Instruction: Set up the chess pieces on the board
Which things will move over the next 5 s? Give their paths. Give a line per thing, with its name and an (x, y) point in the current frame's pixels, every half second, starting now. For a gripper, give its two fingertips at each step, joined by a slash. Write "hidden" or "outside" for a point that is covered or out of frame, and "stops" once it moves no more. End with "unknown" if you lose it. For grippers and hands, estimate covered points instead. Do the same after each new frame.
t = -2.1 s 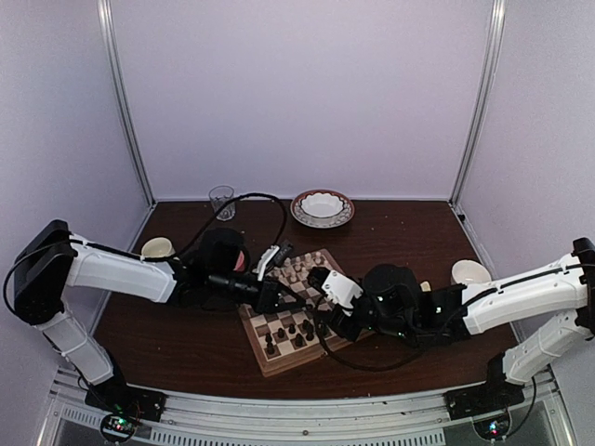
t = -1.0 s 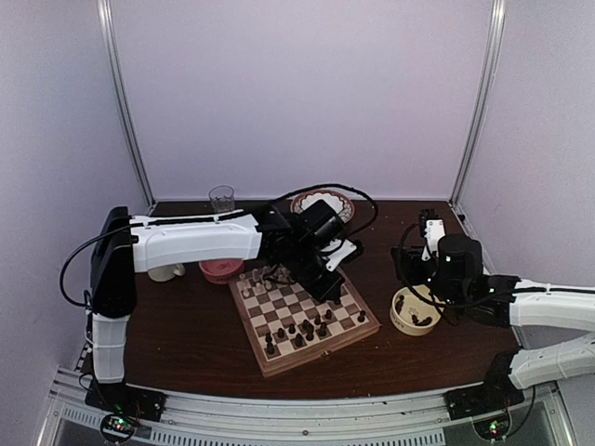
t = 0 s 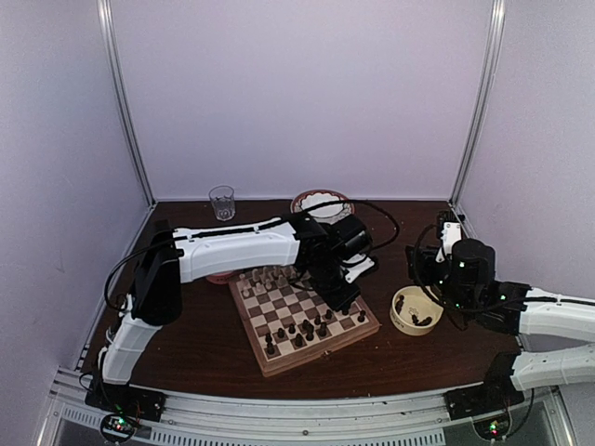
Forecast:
dark chess knight: (399, 307) (399, 307) (399, 307) (399, 307) (399, 307) (399, 307) (399, 307) (399, 307) (405, 284) (376, 262) (334, 280)
robot's left gripper: (345, 308)/(347, 310) (344, 313)/(346, 315) (341, 309)/(344, 313) (339, 301)/(350, 314) (313, 262)/(328, 279) (256, 268)/(278, 287) (254, 256)/(278, 272) (254, 255)/(278, 271) (255, 257)/(278, 273) (267, 263)/(289, 278) (284, 273)/(301, 287)
robot's right gripper: (408, 248)/(427, 249) (407, 249)/(426, 250) (406, 250)/(425, 251) (403, 253)/(422, 253) (404, 257)/(422, 256) (398, 292)/(412, 293) (397, 299)/(407, 302) (393, 305)/(400, 307) (405, 276)/(411, 277) (375, 256)/(379, 255) (331, 281)/(336, 278)

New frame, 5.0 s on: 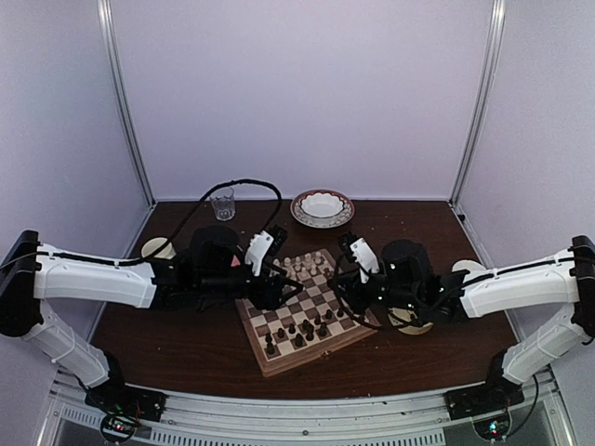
dark chess knight: (331, 282) (317, 295) (311, 292) (316, 286) (320, 258) (308, 259) (299, 259) (297, 257) (288, 260) (286, 270) (292, 270)
robot's left gripper: (286, 274)/(302, 288) (299, 290)/(310, 300) (305, 294)/(314, 303) (300, 289)/(308, 297) (292, 279)/(302, 293) (292, 278)/(302, 295) (292, 277)/(301, 293) (288, 276)/(299, 294) (291, 278)/(300, 295) (296, 281)/(301, 298) (296, 282)/(298, 296)
robot's right gripper: (330, 282)/(334, 279) (317, 298)/(321, 294) (312, 298)/(316, 294) (317, 289)/(322, 284) (319, 262)/(324, 261) (299, 267)/(304, 266) (297, 266)/(302, 266) (295, 267)/(300, 266) (287, 269)/(292, 267) (286, 278)/(290, 275) (292, 277)/(296, 274)

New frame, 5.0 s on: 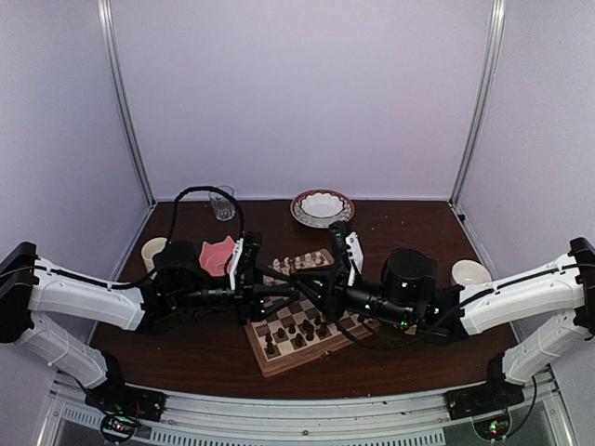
dark chess pawn: hidden hidden hidden (298, 288) (301, 293) (301, 299) (302, 303) (303, 302) (307, 295) (328, 284) hidden
dark chess knight: (292, 270) (289, 271) (290, 272) (296, 278) (299, 284) (299, 293) (301, 299) (302, 301) (302, 300) (298, 289) (289, 279)
robot's left gripper: (296, 282)/(298, 296) (302, 287)/(303, 296) (301, 289)/(302, 293) (302, 290)/(303, 295) (302, 296)/(303, 302) (304, 306)/(304, 312) (304, 310)/(304, 316) (306, 310)/(307, 316) (306, 310)/(307, 315) (299, 294)/(301, 299) (289, 283)/(292, 288)
robot's right gripper: (292, 277)/(296, 274) (289, 279)/(292, 276) (288, 280)/(292, 276) (302, 256)/(318, 242) (308, 293)/(317, 281) (308, 293)/(314, 282) (307, 296)/(311, 287) (304, 299)/(308, 290) (305, 292)/(306, 290) (334, 280)/(336, 278) (349, 296)/(352, 295)

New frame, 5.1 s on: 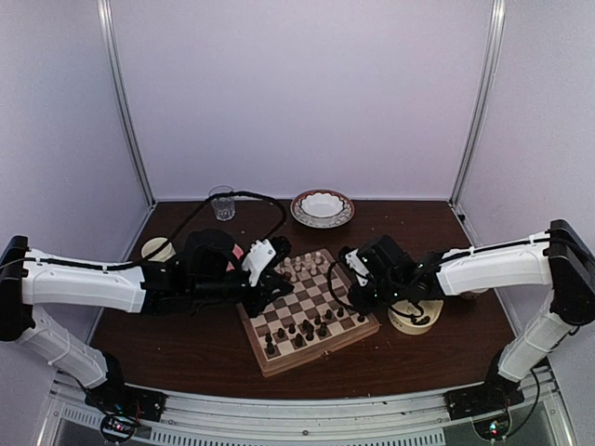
robot's left gripper: (288, 283)/(291, 288) (288, 283)/(291, 287) (288, 283)/(291, 287) (288, 283)/(291, 287) (288, 283)/(291, 288) (289, 283)/(292, 288) (289, 283)/(292, 288) (289, 285)/(292, 289) (293, 294)/(296, 298) (293, 295)/(296, 300) (291, 290)/(295, 299)
robot's right gripper: (350, 297)/(353, 296) (348, 303)/(350, 301) (348, 305)/(352, 303) (348, 306)/(352, 304) (347, 304)/(352, 301) (347, 304)/(352, 301) (347, 303)/(354, 299) (348, 292)/(358, 286) (308, 281)/(321, 275) (284, 288)/(293, 287) (289, 285)/(292, 285)

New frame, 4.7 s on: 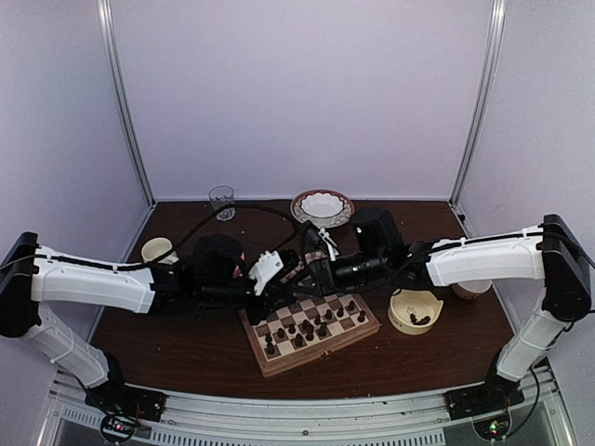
dark chess knight: (292, 288) (296, 284) (308, 269) (319, 269) (313, 272) (312, 273) (314, 272) (320, 280) (304, 320) (268, 333) hidden
robot's left gripper: (293, 294)/(295, 300) (288, 285)/(296, 301) (289, 272)/(294, 286) (306, 271)/(302, 277) (309, 271)/(304, 275) (311, 271)/(307, 274) (311, 274)/(311, 275) (315, 273)/(315, 274) (291, 319)/(292, 321) (266, 327)/(268, 330) (281, 331)/(283, 334)
robot's right gripper: (286, 287)/(290, 287) (298, 283)/(301, 283) (313, 261)/(314, 259) (330, 263)/(331, 258) (321, 272)/(322, 267) (318, 271)/(319, 266) (318, 269)/(319, 264) (350, 247)/(360, 233) (375, 257)/(394, 250) (380, 256)/(403, 249) (378, 258)/(412, 248)

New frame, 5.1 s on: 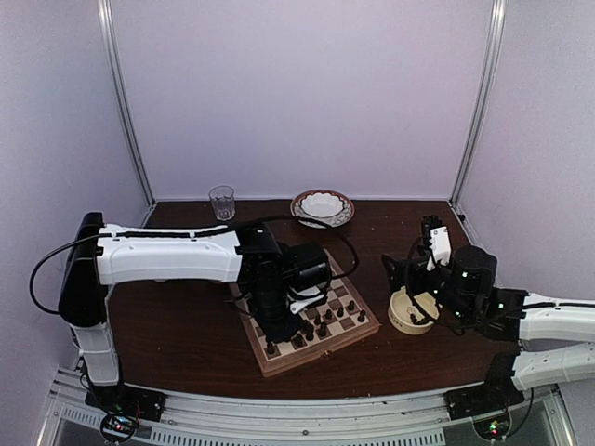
cream bowl: (415, 309) (415, 309) (415, 309) (415, 309) (415, 309) (415, 309) (415, 309) (415, 309) (413, 309) (415, 305) (411, 294)
small dark chess piece: (413, 318) (413, 318) (413, 318) (413, 318) (413, 318) (413, 318) (413, 318) (413, 318) (412, 318) (415, 314) (412, 306)
robot's left gripper: (280, 335)/(282, 337) (282, 339)/(284, 341) (279, 340)/(280, 342) (280, 342)/(281, 345) (277, 338)/(282, 346) (279, 322)/(287, 335) (249, 258)/(265, 269) (242, 261)/(259, 272) (241, 254)/(258, 266) (242, 256)/(259, 268) (259, 264)/(272, 276)
robot's right gripper: (383, 257)/(418, 248) (392, 253)/(426, 247) (391, 253)/(426, 247) (392, 253)/(426, 247) (392, 253)/(426, 247) (391, 254)/(425, 247) (400, 269)/(433, 262) (426, 290)/(457, 293) (424, 305)/(440, 306) (437, 300)/(439, 300) (437, 272)/(439, 272)

